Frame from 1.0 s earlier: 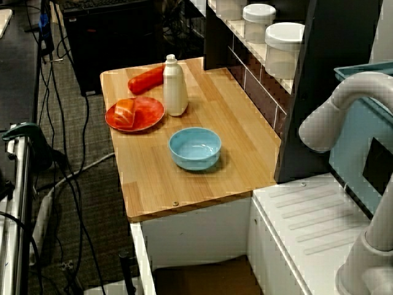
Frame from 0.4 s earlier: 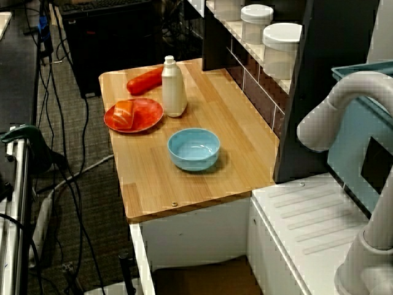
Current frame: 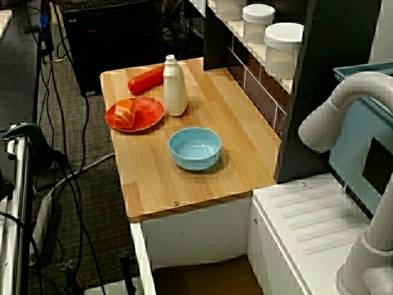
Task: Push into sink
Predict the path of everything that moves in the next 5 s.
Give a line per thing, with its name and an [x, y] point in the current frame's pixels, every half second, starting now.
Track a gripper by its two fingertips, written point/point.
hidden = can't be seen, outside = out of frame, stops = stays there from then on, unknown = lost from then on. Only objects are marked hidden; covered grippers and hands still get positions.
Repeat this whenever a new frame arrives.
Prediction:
light blue bowl: [195, 149] [195, 149] [195, 149] [195, 149] [195, 149] [195, 149] [195, 149] [195, 149] [195, 149] [192, 156] [183, 182]
black robot gripper: outside [51, 67]/[43, 49] [114, 78]/[104, 59] [156, 86]/[146, 67] [180, 108]/[168, 86] [187, 132]/[174, 109] [193, 155]/[180, 130] [194, 172]/[181, 146] [196, 182]/[182, 155] [198, 189]/[183, 162] [188, 216]/[174, 187]

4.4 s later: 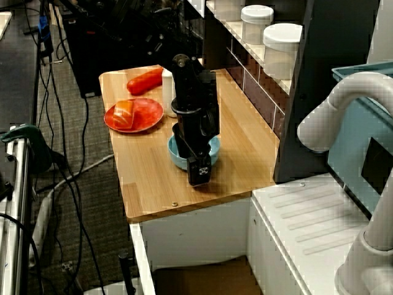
light blue bowl: [194, 151] [185, 177] [175, 203] [166, 229] [185, 254] [211, 278] [227, 293] stops
black robot gripper: [200, 184]/[185, 157] [190, 211]/[176, 182] [180, 238]/[166, 206] [170, 264]/[156, 231] [174, 268]/[159, 234] [181, 267]/[166, 233] [186, 264]/[170, 230] [183, 256]/[167, 222] stops

